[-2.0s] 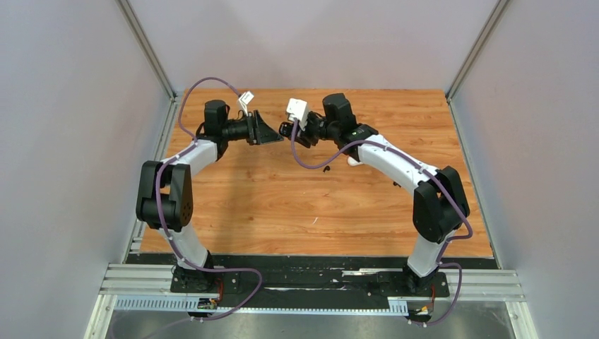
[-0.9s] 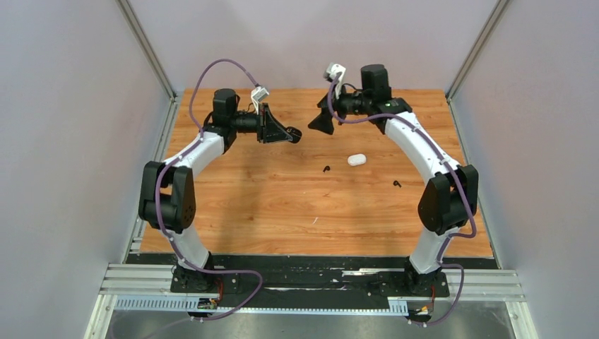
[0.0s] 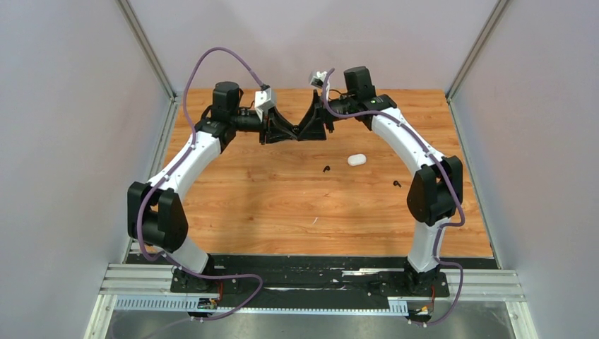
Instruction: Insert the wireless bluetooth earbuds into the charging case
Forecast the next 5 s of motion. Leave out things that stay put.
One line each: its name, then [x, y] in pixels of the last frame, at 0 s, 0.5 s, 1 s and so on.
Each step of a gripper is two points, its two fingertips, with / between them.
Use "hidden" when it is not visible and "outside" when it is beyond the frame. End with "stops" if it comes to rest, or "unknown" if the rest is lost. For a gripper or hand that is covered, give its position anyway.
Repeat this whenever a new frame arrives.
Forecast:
robot's left gripper: [297, 132]/[298, 137] [299, 134]/[299, 139] [301, 130]/[301, 135] [300, 128]/[301, 132] [289, 126]/[295, 134] [292, 119]/[297, 123] [296, 128]/[300, 130] stops
robot's right gripper: [299, 137]/[299, 127] [305, 126]/[306, 118] [306, 126]/[306, 124] [306, 124]/[306, 123] [312, 121]/[312, 120] [307, 129]/[307, 127] [303, 130]/[303, 129] [302, 132]/[302, 130] [302, 132]/[302, 131] [302, 134]/[301, 132] [307, 136]/[308, 124]

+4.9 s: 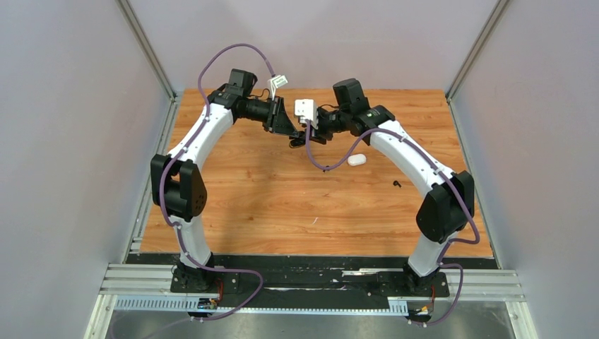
black charging case: [298, 140] [297, 142] [296, 145] [293, 149] [291, 151] [291, 152] [290, 152] [288, 153] stops
robot's left gripper: [297, 134]/[299, 134] [296, 135]/[297, 136] [295, 138]/[296, 140] [292, 144]/[293, 145] [291, 146]/[292, 147] [290, 146]/[292, 147] [289, 147]/[291, 148] [288, 146]/[289, 147] stops
robot's right gripper: [303, 138]/[303, 126] [352, 135]/[357, 127] [390, 181]/[393, 177] [395, 184]/[396, 180] [396, 181]/[396, 177] [371, 160]/[372, 156] [359, 157]/[361, 152] [329, 168]/[332, 163] [325, 170]/[329, 165] stops

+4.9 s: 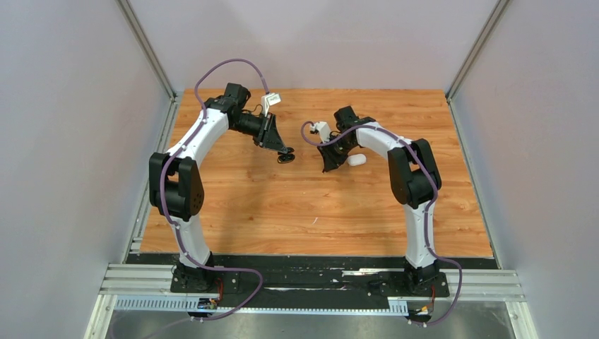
black charging case: [286, 155] [287, 151] [290, 146] [296, 143] [300, 141] stops
robot's left gripper: [285, 149]/[287, 150] [285, 149]/[287, 150] [289, 141]/[292, 142] [295, 140]/[298, 140] [299, 136]/[301, 137] stops
robot's right gripper: [326, 170]/[328, 168] [330, 173]/[331, 171] [327, 137]/[328, 133] [307, 147]/[307, 144] [302, 146]/[303, 143] [302, 143]/[303, 140] [303, 142]/[303, 140] [301, 141]/[302, 139] [301, 142]/[302, 136] [302, 143]/[302, 137] [303, 146]/[303, 140]

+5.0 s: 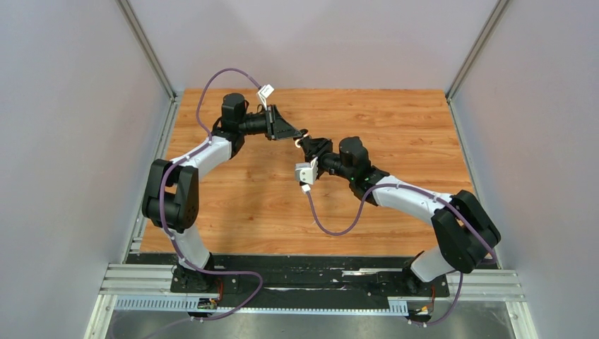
robot's right gripper: [303, 146]/[303, 140] [302, 146]/[301, 142] [301, 148]/[299, 144] [304, 149]/[302, 145] [303, 150]/[301, 147] [301, 148]/[299, 145] [300, 148]/[297, 145] [300, 151]/[298, 148] [298, 151]/[296, 148] [297, 156]/[292, 150] [298, 155]/[290, 145]

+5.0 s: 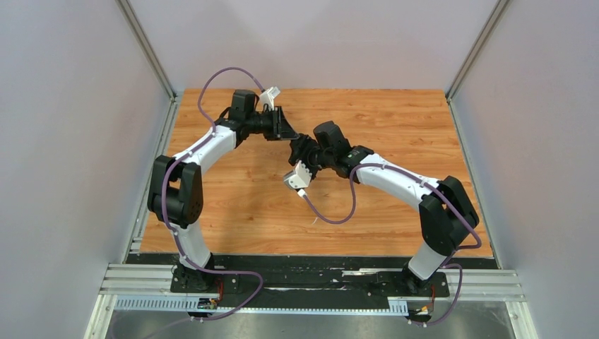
black charging case: [298, 143] [300, 144] [288, 145] [277, 148] [275, 152] stops
black earbud: hidden [329, 162] [329, 162] hidden hidden hidden hidden hidden [329, 182] [329, 182] hidden
robot's left gripper: [297, 137]/[299, 137] [298, 138]/[300, 138] [287, 141]/[290, 141] [274, 143]/[276, 143] [273, 147]/[275, 147] stops
robot's right gripper: [298, 155]/[290, 145] [311, 149]/[310, 124] [322, 147]/[326, 138] [334, 167]/[335, 163] [332, 163]/[334, 158] [328, 162]/[330, 160] [326, 183]/[327, 183] [329, 191]/[331, 192] [333, 177]/[337, 177] [339, 178]/[340, 169] [329, 182]/[328, 173]

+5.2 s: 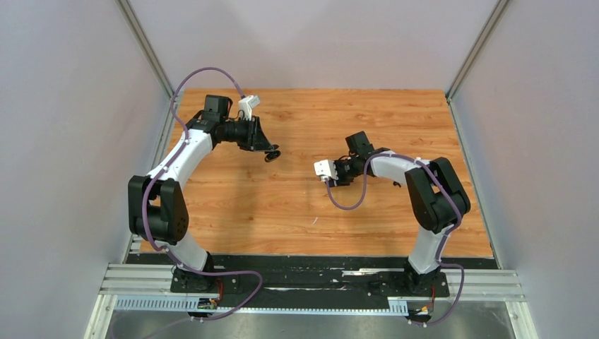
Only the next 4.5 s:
black earbud: hidden hidden hidden [330, 183] [336, 172] stops
robot's right gripper: [329, 184]/[327, 174] [322, 181]/[319, 173] [320, 183]/[319, 179] [330, 178]/[333, 171] [330, 154]/[342, 139] [333, 164]/[334, 156] [329, 171]/[330, 162] [334, 170]/[335, 162] [336, 170]/[337, 165] [332, 166]/[332, 164]

